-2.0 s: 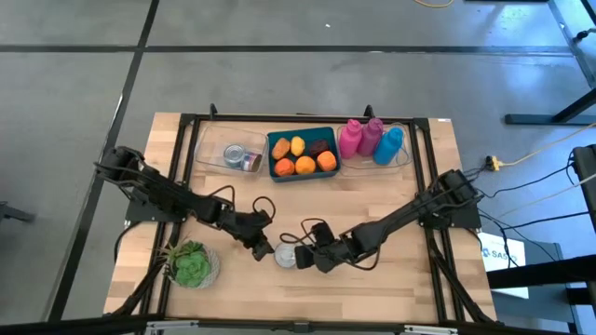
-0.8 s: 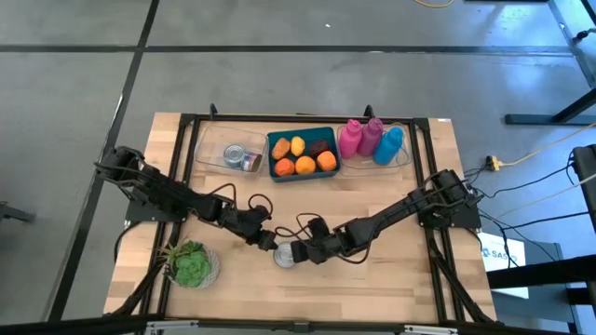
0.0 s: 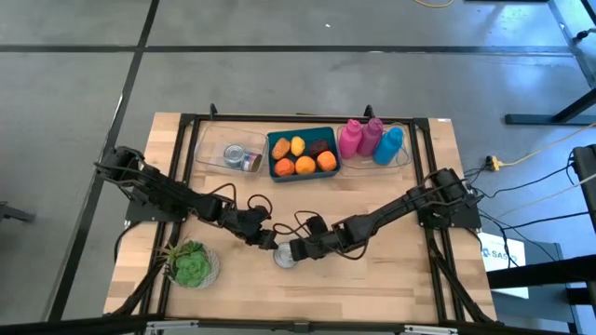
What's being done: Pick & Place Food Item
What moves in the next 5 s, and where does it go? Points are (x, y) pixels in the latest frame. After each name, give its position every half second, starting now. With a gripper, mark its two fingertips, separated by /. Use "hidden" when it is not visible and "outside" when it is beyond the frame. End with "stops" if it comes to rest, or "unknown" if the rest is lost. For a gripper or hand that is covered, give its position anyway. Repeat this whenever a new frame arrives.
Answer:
silver tin can: (286, 255) (285, 255) (285, 255) (285, 255) (286, 255) (287, 257) (287, 258) (286, 256) (281, 245) (269, 216) (254, 185)
robot's left gripper: (270, 248)/(276, 251) (269, 250)/(276, 252) (269, 251)/(276, 253) (269, 254)/(276, 256) (270, 254)/(280, 256) (277, 252)/(285, 253) (284, 257)/(288, 258) (285, 258)/(288, 258) (281, 243)/(284, 245) (274, 217)/(277, 218) (240, 164)/(245, 167)
robot's right gripper: (299, 250)/(299, 250) (299, 251)/(299, 251) (300, 251)/(300, 251) (300, 250)/(300, 250) (300, 250)/(300, 250) (299, 250)/(299, 250) (299, 251)/(299, 251) (299, 250)/(299, 250) (296, 239)/(297, 238) (308, 222)/(309, 220) (334, 222)/(334, 222)

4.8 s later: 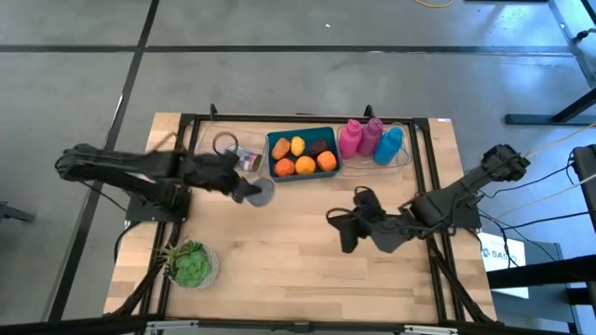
silver tin can: (260, 192) (245, 174) (230, 156) (218, 143) (219, 149) stops
robot's left gripper: (259, 188)/(262, 191) (220, 139)/(226, 140) (215, 132)/(221, 133) (215, 135)/(221, 136) (216, 140)/(222, 142) (217, 144)/(223, 146) (215, 146)/(224, 148) (219, 146)/(232, 149) (220, 125)/(233, 130) (276, 152)/(281, 167) (284, 171)/(287, 187)
robot's right gripper: (326, 220)/(327, 219) (340, 229)/(340, 229) (361, 229)/(361, 228) (372, 226)/(372, 226) (377, 219)/(377, 219) (385, 215)/(385, 214) (386, 214)/(386, 213) (386, 214)/(386, 213) (387, 214)/(388, 214) (386, 215)/(386, 215) (367, 207)/(366, 206)

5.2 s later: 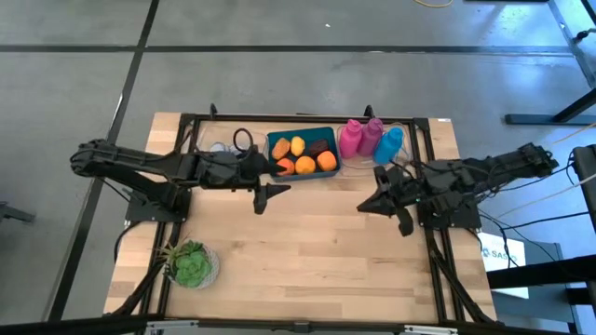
robot's left gripper: (287, 170)/(290, 186) (296, 179)/(299, 193) (287, 179)/(288, 194) (279, 185)/(280, 200) (254, 174)/(256, 187) (235, 171)/(238, 184) (236, 172)/(239, 186) (238, 175)/(242, 188) (241, 183)/(243, 196) stops
robot's right gripper: (357, 210)/(357, 210) (366, 197)/(366, 197) (367, 200)/(367, 200) (367, 201)/(367, 201) (366, 201)/(366, 200) (366, 198)/(366, 197) (365, 196)/(365, 196) (363, 199)/(363, 199) (366, 208)/(366, 207) stops

